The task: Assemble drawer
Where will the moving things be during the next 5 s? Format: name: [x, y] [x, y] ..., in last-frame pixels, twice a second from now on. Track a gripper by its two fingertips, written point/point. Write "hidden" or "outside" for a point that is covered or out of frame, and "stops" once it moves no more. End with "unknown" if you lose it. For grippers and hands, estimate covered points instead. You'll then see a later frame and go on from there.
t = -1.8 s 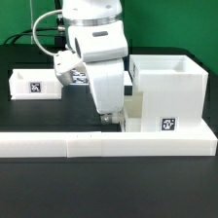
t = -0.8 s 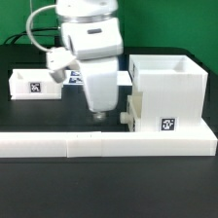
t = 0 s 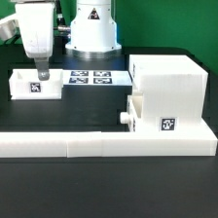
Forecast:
white drawer tray with knob: [36, 84] [36, 84] [36, 84] [36, 84] [36, 84] [36, 84] [36, 84] [38, 83] [43, 82] [49, 80] [54, 79]
gripper: [42, 78]/[43, 69] [40, 80]/[48, 70] [31, 74]/[53, 68] [33, 73]/[62, 70] [36, 74]/[67, 72] [42, 79]/[72, 77] [46, 87]/[75, 85] [54, 87]/[67, 86] [59, 86]/[61, 86] [63, 84]/[65, 84] [78, 78]/[80, 77]

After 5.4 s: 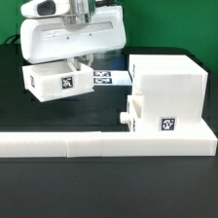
white drawer tray with knob: [58, 80] [70, 83] [79, 86] [91, 89] [95, 91] [100, 93] [104, 94] [110, 95] [112, 95] stops
gripper: [78, 79]/[80, 78] [82, 81]/[83, 81] [81, 81]/[82, 81] [80, 85]/[80, 84] [90, 88]/[91, 87] [96, 89]/[96, 88] [100, 89]/[100, 88] [105, 90]/[105, 90] [106, 91]/[106, 91] [106, 91]/[106, 91] [103, 91]/[103, 90]

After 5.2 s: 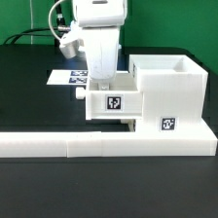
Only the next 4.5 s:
white drawer tray with knob: [112, 95] [114, 95] [114, 95] [119, 97] [120, 96] [120, 96] [120, 96] [120, 96] [130, 96] [145, 96]
gripper: [103, 91]/[103, 90] [103, 91]/[103, 90] [104, 91]/[103, 90] [107, 93]/[107, 92] [107, 92]/[106, 87] [98, 76]/[95, 65] [82, 77]/[78, 65] [63, 89]/[60, 75] [84, 96]/[80, 81] [114, 98]/[109, 81]

